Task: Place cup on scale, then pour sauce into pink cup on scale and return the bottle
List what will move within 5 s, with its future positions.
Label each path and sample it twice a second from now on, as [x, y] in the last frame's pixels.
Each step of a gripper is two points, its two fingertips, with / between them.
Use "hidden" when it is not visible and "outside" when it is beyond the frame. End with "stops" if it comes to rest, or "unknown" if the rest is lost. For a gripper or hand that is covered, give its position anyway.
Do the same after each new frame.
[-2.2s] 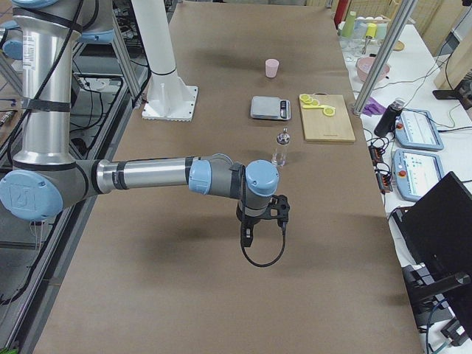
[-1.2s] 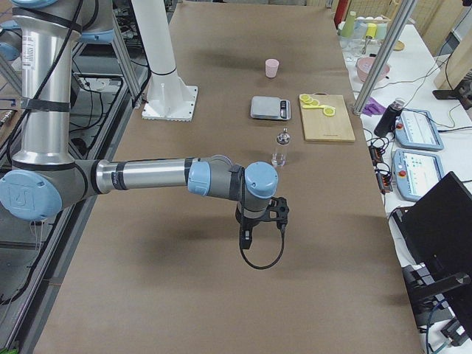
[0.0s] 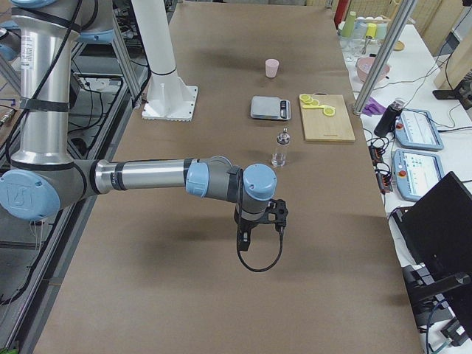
robot's left gripper: outside outside outside outside outside outside outside [272, 13]/[276, 18] [270, 40]/[274, 47] [270, 51]/[274, 58] [269, 57]/[273, 65]
robot's right gripper: [243, 220]/[241, 246] [246, 217]/[245, 243] [250, 215]/[251, 241] [252, 216]/[254, 241] [252, 215]/[252, 241] [253, 212]/[254, 238] [252, 213]/[252, 239] [253, 212]/[254, 237] stops

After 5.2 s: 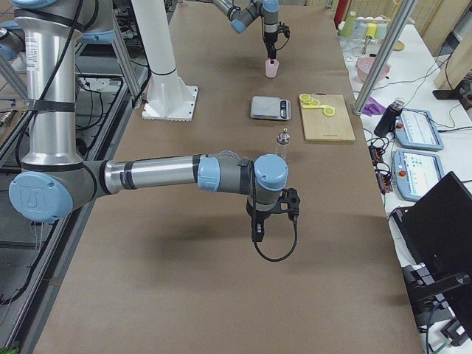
pink cup: [271, 68] [272, 68] [272, 68] [272, 75] [271, 81] [270, 87] [267, 94] [265, 98] [265, 98] [265, 98] hidden
robot's left gripper: [269, 59]/[272, 66] [270, 63]/[272, 66] [271, 63]/[271, 64] [274, 57]/[274, 57] [273, 68]/[274, 68] [267, 85]/[267, 85] [263, 92]/[263, 92] [262, 93]/[263, 93] [261, 88]/[266, 93] [262, 71]/[269, 79] [267, 47]/[270, 55]
robot's right gripper: [254, 211]/[255, 237] [254, 211]/[255, 237] [254, 212]/[254, 237] [253, 212]/[254, 237] [253, 211]/[253, 236] [252, 210]/[253, 235] [252, 209]/[252, 234] [252, 208]/[252, 234] [254, 200]/[255, 226] [259, 168]/[265, 192] [274, 145]/[286, 166]

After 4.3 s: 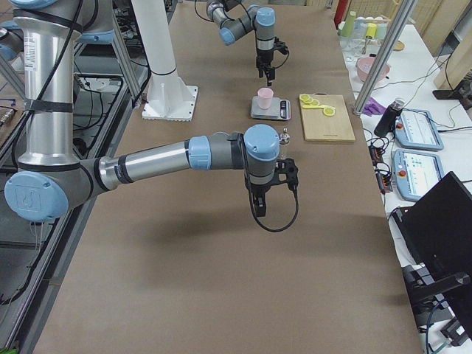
robot's left gripper: [262, 81]/[269, 88] [264, 59]/[270, 67] [269, 34]/[270, 43] [282, 3]/[280, 13] outside/[279, 3] outside/[277, 6] stops
robot's right gripper: [255, 188]/[259, 213] [268, 150]/[278, 173] [277, 140]/[289, 161] [274, 130]/[283, 148] [268, 129]/[277, 146] [265, 137]/[273, 153] [266, 138]/[274, 154] [270, 139]/[277, 152] [273, 141]/[280, 153] [274, 142]/[282, 155] [276, 144]/[284, 156]

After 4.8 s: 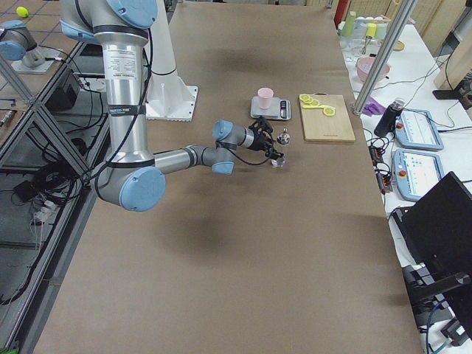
clear glass sauce bottle: [281, 150] [282, 149] [282, 148] [282, 138] [281, 121] [279, 106] [274, 106] [270, 107] [271, 107] stops
robot's right gripper: [275, 143]/[283, 156] [277, 144]/[285, 156] [281, 145]/[287, 154] [286, 137]/[292, 146] [287, 117]/[294, 121] [278, 108]/[285, 106] [273, 109]/[280, 102] [270, 111]/[277, 102] [271, 111]/[278, 101] [274, 112]/[281, 101] [275, 113]/[282, 102]

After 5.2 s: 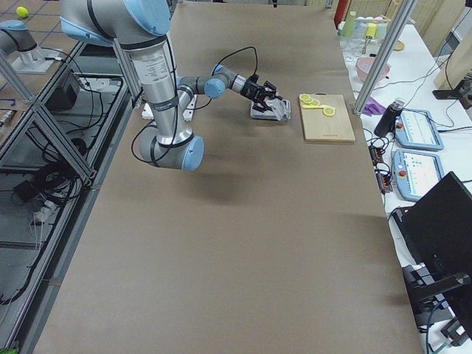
clear glass sauce bottle: [274, 106] [276, 105] [277, 104] [279, 104] [281, 105] [283, 107] [285, 116] [288, 125] [289, 139] [290, 155] [291, 162]
robot's right gripper: [276, 112]/[283, 101] [278, 111]/[284, 99] [279, 110]/[285, 98] [279, 109]/[285, 97] [278, 111]/[284, 102] [282, 110]/[289, 105] [286, 114]/[294, 113] [288, 124]/[294, 129] [291, 139]/[296, 148] [292, 152]/[296, 162] [291, 159]/[295, 169]

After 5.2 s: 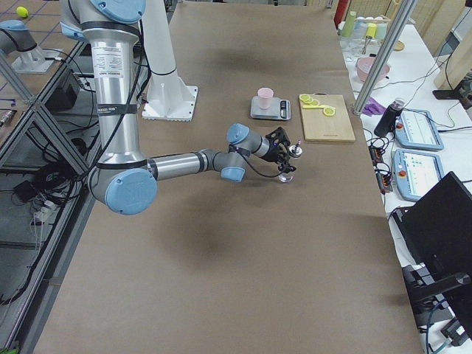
robot's left gripper: outside/[276, 8] outside/[276, 8] outside/[276, 7] outside/[276, 8] outside/[275, 8] outside/[274, 8] outside/[274, 8] outside/[274, 8] outside/[274, 8] outside/[269, 7] outside/[265, 8]
robot's right gripper: [291, 159]/[295, 170] [291, 161]/[295, 171] [290, 161]/[295, 172] [289, 157]/[296, 172] [285, 155]/[292, 170] [277, 151]/[284, 168] [288, 144]/[293, 165] [302, 141]/[307, 165] [302, 157]/[307, 181] [288, 188]/[289, 211] [272, 204]/[270, 227]

